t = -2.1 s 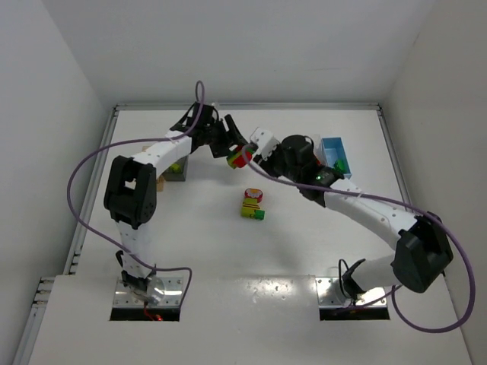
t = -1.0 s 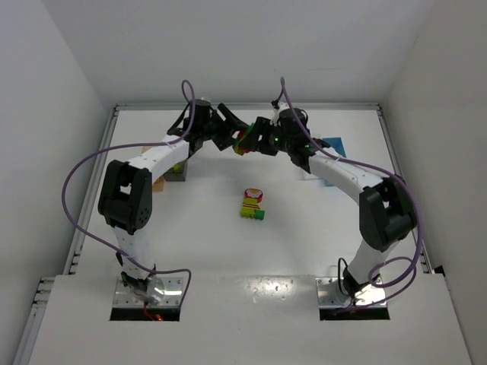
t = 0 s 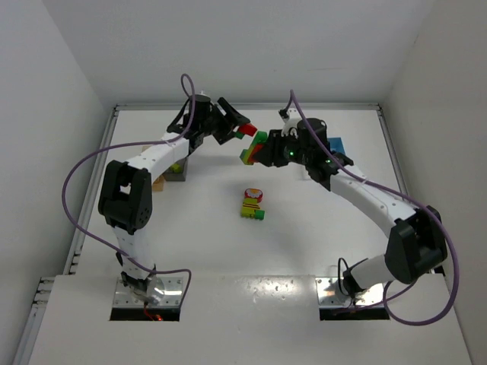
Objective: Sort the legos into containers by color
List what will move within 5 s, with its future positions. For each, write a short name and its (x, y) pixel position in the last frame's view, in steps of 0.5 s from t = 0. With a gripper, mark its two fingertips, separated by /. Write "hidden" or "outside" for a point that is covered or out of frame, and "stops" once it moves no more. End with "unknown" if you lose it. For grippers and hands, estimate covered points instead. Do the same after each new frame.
red rounded lego brick: (247, 129) (244, 148) (235, 177) (241, 177) stops
flat green lego plate: (240, 135) (235, 151) (227, 176) (235, 181) stops
lime green lego brick: (249, 154) (266, 168) (270, 172) (270, 171) (267, 177) (266, 176) (266, 174) (260, 170) (264, 182) (268, 176) (268, 176)
small square green lego brick: (243, 155) (261, 169) (266, 173) (266, 172) (260, 179) (257, 178) (258, 177) (253, 175) (262, 174) (266, 170) (266, 170)
long red lego brick: (256, 154) (271, 168) (275, 170) (277, 169) (275, 174) (273, 173) (275, 171) (282, 176) (281, 180) (279, 181) (275, 180)
green curved lego brick: (260, 138) (274, 153) (277, 156) (280, 154) (276, 160) (273, 157) (274, 156) (279, 161) (279, 165) (277, 165) (273, 164)
left gripper: (250, 122)/(239, 136) (247, 140)/(232, 152) (239, 173)/(226, 176) (247, 170)/(234, 171) (259, 159)/(255, 161) (265, 164)/(263, 168) (266, 169)/(263, 172) (260, 168)/(257, 171) (255, 173)/(248, 175) (264, 164)/(260, 167) (270, 164)/(267, 167)
right gripper: (253, 156)/(259, 163) (269, 169)/(275, 176) (274, 172)/(280, 178) (276, 170)/(282, 176) (276, 175)/(280, 180) (275, 173)/(278, 177) (276, 172)/(279, 175) (282, 177)/(286, 180) (282, 181)/(285, 185) (280, 181)/(284, 185) (276, 180)/(280, 184)

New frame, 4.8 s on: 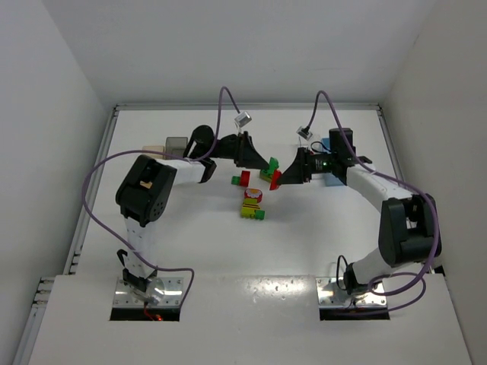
long red lego brick: (275, 180) (273, 180) (283, 176) (302, 161) (317, 151) (312, 161) (307, 167) stops
green curved lego brick: (273, 164) (273, 164) (246, 186) (216, 196) (201, 192) (201, 192) (201, 192) (201, 192) (208, 186) (223, 171) (293, 145)
left gripper: (269, 165)/(266, 168) (271, 163)/(268, 165) (264, 160)/(261, 162) (258, 151)/(254, 154) (249, 153)/(238, 157) (238, 162)/(225, 166) (222, 174)/(210, 176) (203, 191)/(192, 190) (209, 190)/(201, 189) (224, 179)/(218, 179) (293, 152)/(289, 154)
right gripper: (276, 180)/(280, 184) (275, 180)/(279, 184) (284, 177)/(288, 181) (301, 164)/(306, 168) (316, 154)/(323, 159) (304, 155)/(313, 160) (290, 154)/(301, 159) (279, 155)/(291, 160) (287, 153)/(298, 160) (301, 147)/(309, 157) (343, 144)/(356, 149)

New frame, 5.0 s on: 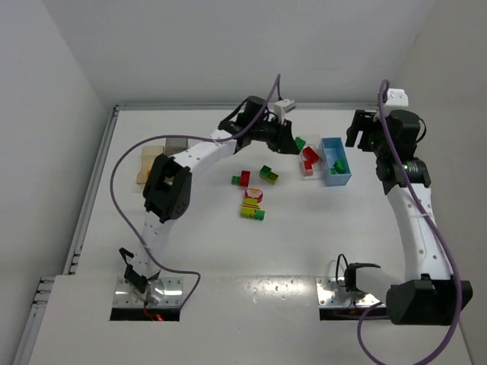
green curved lego brick: (299, 144) (330, 152) (343, 149) (342, 159) hidden hidden hidden hidden hidden hidden hidden
left gripper: (300, 151)/(295, 154) (330, 158)/(326, 161) (344, 156)/(339, 160) (346, 163)/(338, 168) (302, 148)/(293, 154) (255, 132)/(244, 137) (217, 122)/(205, 127) (216, 123)/(204, 128) (217, 124)/(204, 129) (217, 124)/(205, 129) (221, 126)/(211, 130)
right gripper: (346, 145)/(361, 148) (362, 153)/(376, 156) (364, 156)/(380, 160) (365, 158)/(380, 162) (333, 164)/(348, 168) (299, 170)/(312, 174) (273, 173)/(285, 178) (269, 175)/(282, 181) (269, 174)/(280, 182) (268, 174)/(277, 180) (269, 178)/(275, 183)

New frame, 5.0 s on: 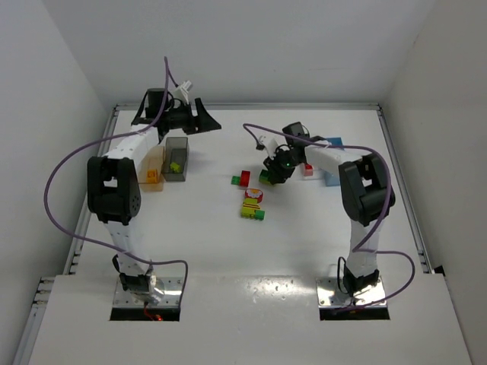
lime green lego brick: (267, 179) (262, 177) (255, 175) (254, 175) (254, 176) (253, 178) (254, 179) (255, 184) (249, 173) (201, 152) (184, 153)
small square green lego brick: (265, 173) (261, 169) (255, 166) (254, 166) (254, 168) (254, 169) (256, 165) (258, 150) (223, 129) (180, 115) hidden
left gripper: (221, 126)/(211, 130) (237, 146)/(232, 151) (246, 157)/(245, 164) (251, 159)/(249, 167) (254, 160)/(252, 168) (256, 163)/(254, 170) (258, 162)/(256, 167) (260, 148)/(257, 153) (225, 127)/(222, 133) (179, 118)/(175, 123) (160, 132)/(155, 138)
right gripper: (269, 178)/(275, 183) (266, 175)/(270, 180) (260, 174)/(264, 178) (259, 174)/(263, 178) (258, 176)/(262, 179) (258, 177)/(262, 180) (259, 179)/(263, 182) (261, 184)/(264, 188) (254, 173)/(257, 177) (205, 154)/(209, 158) (186, 154)/(191, 158)

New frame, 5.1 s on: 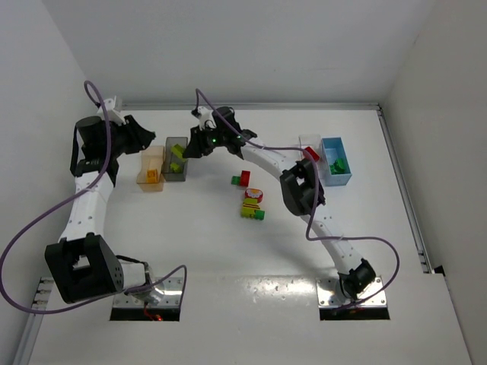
lime green lego brick: (180, 153) (171, 167) (174, 172) (174, 172) (174, 172) (174, 172) hidden hidden hidden hidden hidden
left gripper: (156, 135)/(151, 141) (159, 135)/(153, 141) (201, 134)/(196, 139) (282, 146)/(277, 151) (342, 166)/(335, 171) (346, 164)/(333, 172) (329, 144)/(315, 152) (289, 142)/(273, 148) (270, 168)/(256, 167) (264, 180)/(248, 177) (257, 178)/(240, 175)
right gripper: (182, 154)/(186, 158) (172, 163)/(178, 166) (222, 120)/(235, 126) (323, 113)/(333, 122) (365, 159)/(378, 162) (367, 162)/(381, 165) (346, 157)/(357, 164) (329, 156)/(341, 161) (318, 153)/(330, 156) stops

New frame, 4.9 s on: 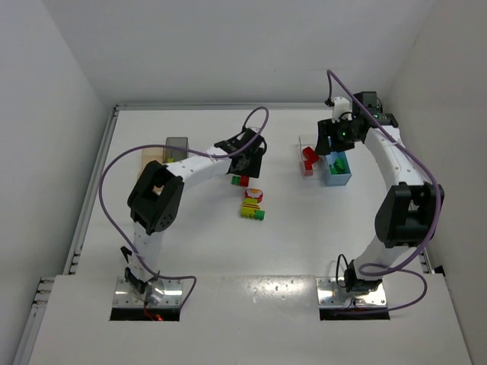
red rounded lego brick: (244, 178) (244, 178) (244, 164) (243, 149) (243, 143) (243, 147) (243, 147) (244, 145) (229, 109) (277, 127) (284, 136)
flat green lego plate: (237, 180) (237, 180) (242, 167) (246, 153) (248, 148) (248, 151) (248, 151) (250, 148) (281, 145) hidden (336, 161)
left gripper: (258, 178)/(240, 175) (255, 180)/(236, 177) (250, 165)/(237, 166) (246, 149)/(238, 155) (243, 143)/(238, 151) (243, 146)/(237, 154) (243, 146)/(237, 154) (244, 143)/(239, 152) (230, 109)/(225, 116) (278, 131)/(272, 135) (285, 138)/(279, 142)
right gripper: (315, 151)/(327, 154) (315, 152)/(327, 155) (296, 154)/(311, 158) (277, 156)/(295, 161) (259, 154)/(278, 161) (248, 156)/(268, 164) (244, 161)/(263, 168) (246, 156)/(263, 164) (274, 156)/(289, 167) (320, 158)/(328, 164) (330, 157)/(338, 162)

